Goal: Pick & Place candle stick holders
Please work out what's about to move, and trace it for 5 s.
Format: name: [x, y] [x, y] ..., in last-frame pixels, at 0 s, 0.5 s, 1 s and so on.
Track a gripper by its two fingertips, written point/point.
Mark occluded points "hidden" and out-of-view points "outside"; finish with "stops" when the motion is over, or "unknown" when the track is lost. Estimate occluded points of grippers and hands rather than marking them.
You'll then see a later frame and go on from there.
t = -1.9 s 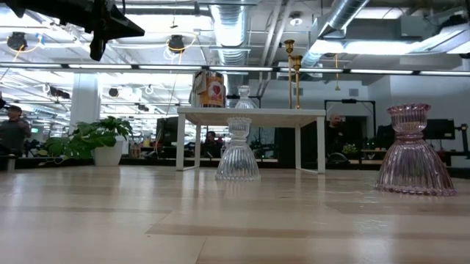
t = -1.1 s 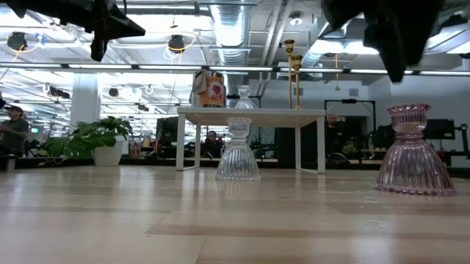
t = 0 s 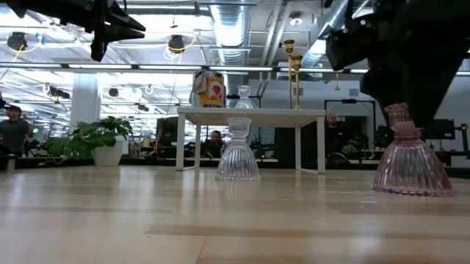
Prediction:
pink ribbed glass candle holder: [411, 150] [402, 150] [347, 108] [298, 72] [274, 68] [268, 82] [264, 91] [263, 91] [262, 92] [260, 93] [259, 95]
robot's right gripper: [417, 128]/[394, 137] [403, 130]/[392, 135] [388, 101]/[378, 109] [296, 48]/[298, 55] [273, 55]/[278, 60] [265, 72]/[269, 74] [263, 79]/[267, 80] [264, 80]/[266, 81] [263, 79]/[265, 79] [261, 79]/[262, 78] [255, 55]/[256, 53]

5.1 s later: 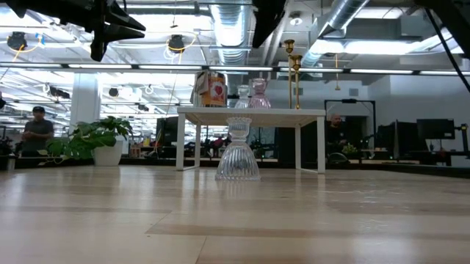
pink ribbed glass candle holder: [258, 95] [258, 95] [258, 95] [261, 97] [263, 98] [264, 98] [265, 99] stops
robot's right gripper: [254, 48]/[256, 48] [247, 63]/[247, 63] [255, 78]/[255, 78] [262, 82]/[262, 82] [257, 79]/[257, 79] [260, 82]/[260, 82] [261, 85]/[261, 85] [256, 80]/[256, 80] [265, 79]/[265, 79] [264, 81]/[264, 81] [262, 89]/[262, 89]

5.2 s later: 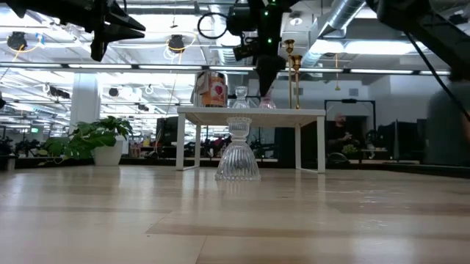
robot's left gripper: [146, 38]/[147, 33] [146, 38]/[147, 33] [146, 38]/[147, 33] [146, 38]/[147, 33] [146, 38]/[147, 33] [149, 45]/[151, 40] [152, 41]/[153, 35] [153, 34]/[153, 33] [159, 64]/[159, 63] [147, 97]/[140, 82] [219, 100]/[218, 82]
robot's right gripper: [263, 96]/[263, 96] [264, 98]/[264, 98] [262, 92]/[262, 92] [236, 78]/[236, 78] [236, 86]/[236, 86] [239, 97]/[239, 97] [238, 95]/[238, 95] [265, 30]/[265, 30] outside outside outside

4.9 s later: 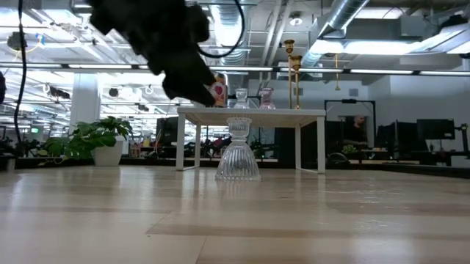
clear ribbed glass candle holder: [238, 150] [238, 150] [238, 150] [238, 150] [242, 135] [253, 99] [263, 56] [253, 67] [248, 84] [248, 87] [246, 88]
robot's left gripper: [214, 101]/[212, 80] [246, 96]/[246, 80] [247, 121]/[246, 110] [246, 130]/[245, 121] [245, 132]/[243, 126] [254, 97]/[254, 90] [254, 32]/[261, 23] [250, 60]/[258, 56] [245, 70]/[252, 66] [247, 79]/[254, 75] [246, 79]/[253, 75]

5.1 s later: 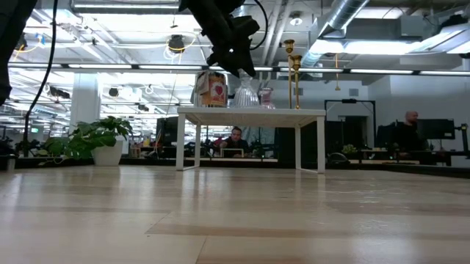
robot's left gripper: [246, 79]/[253, 75] [243, 81]/[250, 78] [245, 80]/[251, 77] [243, 81]/[250, 77] [240, 82]/[248, 80] [245, 60]/[253, 56] outside outside outside outside outside

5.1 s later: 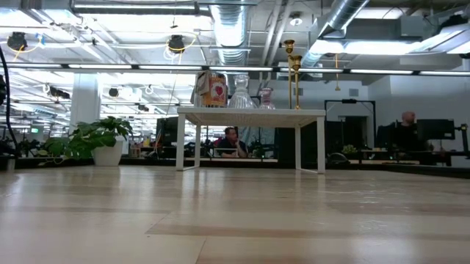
pale green ribbed glass candle holder: hidden hidden hidden [463, 121] [330, 53] [265, 65] [263, 72] [266, 78] [271, 83] [277, 92] [280, 92]
robot's left gripper: outside outside outside outside [163, 19]/[167, 7] [154, 43]/[159, 33] [154, 41]/[159, 29] [154, 39]/[160, 27] stops
robot's right gripper: outside outside outside outside [337, 30]/[334, 42] [271, 48]/[270, 54] [268, 58]/[267, 62] [270, 64]/[269, 68] [274, 71]/[272, 74] [280, 79]/[278, 81] [280, 80]/[276, 83]

